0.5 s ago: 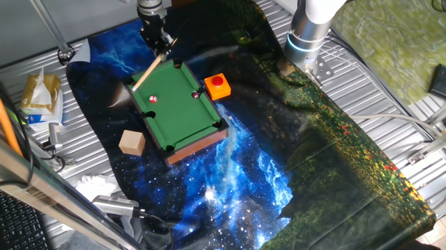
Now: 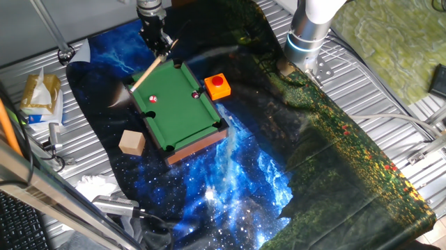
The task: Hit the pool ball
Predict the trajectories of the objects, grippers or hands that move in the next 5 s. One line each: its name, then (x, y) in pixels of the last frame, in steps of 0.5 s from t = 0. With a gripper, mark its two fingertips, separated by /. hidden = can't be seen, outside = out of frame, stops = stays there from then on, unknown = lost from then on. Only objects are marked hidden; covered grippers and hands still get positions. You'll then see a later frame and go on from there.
wooden pool cue with black handle: (155, 65) (165, 84) (175, 103) (181, 115) (182, 117) stops
gripper: (162, 62)/(160, 60) (167, 79)/(165, 77) (176, 106)/(174, 104) (181, 120)/(179, 118) (181, 122)/(179, 120) (182, 123)/(180, 120) (182, 123)/(180, 120) (183, 123)/(178, 117) (183, 119)/(178, 113) stops

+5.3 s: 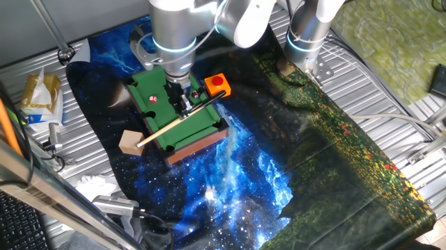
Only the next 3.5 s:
gripper: (183, 119)/(178, 113) (180, 110)/(177, 106) (175, 83)/(175, 83) stops

